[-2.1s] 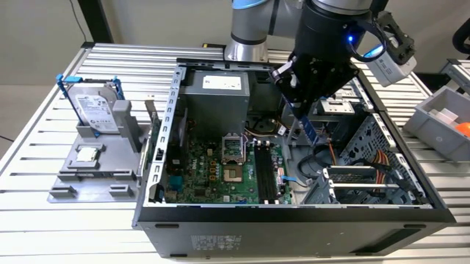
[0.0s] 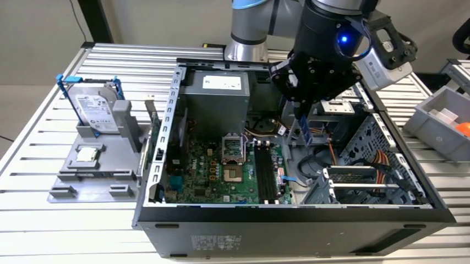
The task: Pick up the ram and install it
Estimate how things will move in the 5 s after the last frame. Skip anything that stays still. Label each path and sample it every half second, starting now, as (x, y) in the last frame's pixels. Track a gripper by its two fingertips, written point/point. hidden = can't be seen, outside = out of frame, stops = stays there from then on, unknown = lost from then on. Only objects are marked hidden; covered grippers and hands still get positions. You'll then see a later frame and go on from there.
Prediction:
RAM stick: (300, 116) (299, 117) (299, 118) (298, 118) (298, 119) (297, 120) (297, 120) (297, 121) (296, 124) (295, 127) (293, 130)
gripper: (300, 115)/(300, 115) (300, 115)/(300, 115) (300, 116)/(300, 116) (299, 118)/(299, 118) (299, 119)/(299, 119) (298, 119)/(298, 119) (298, 119)/(298, 119) (298, 119)/(298, 119) (297, 122)/(297, 122) (296, 124)/(296, 124) (295, 127)/(295, 127)

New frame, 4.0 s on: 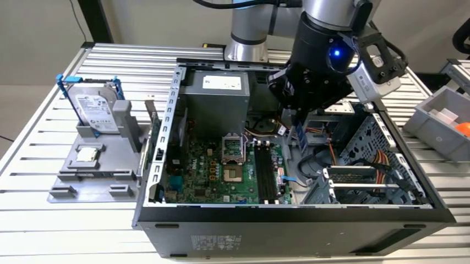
RAM stick: (296, 124) (295, 127) (293, 130) (292, 134) (291, 137) (290, 139) (289, 141) (288, 144) (286, 147) (285, 150) (283, 153)
gripper: (297, 122)/(297, 122) (296, 124)/(296, 124) (295, 127)/(295, 127) (293, 130)/(293, 130) (292, 134)/(292, 134) (291, 136)/(291, 136) (291, 137)/(291, 137) (289, 140)/(289, 140) (288, 143)/(288, 143) (287, 145)/(287, 145) (285, 148)/(285, 148)

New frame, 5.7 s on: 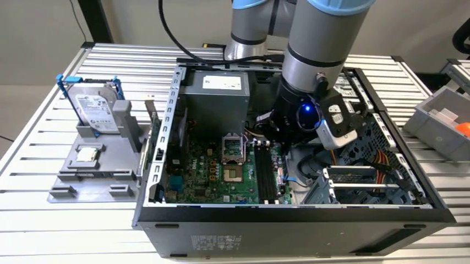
RAM stick: (281, 158) (279, 161) (279, 162) (277, 164) (276, 167) (275, 169) (275, 171) stops
gripper: (283, 152)/(283, 152) (282, 155)/(282, 155) (282, 155)/(282, 155) (281, 159)/(281, 159) (280, 162)/(280, 162) (278, 163)/(278, 163) (276, 165)/(276, 165) stops

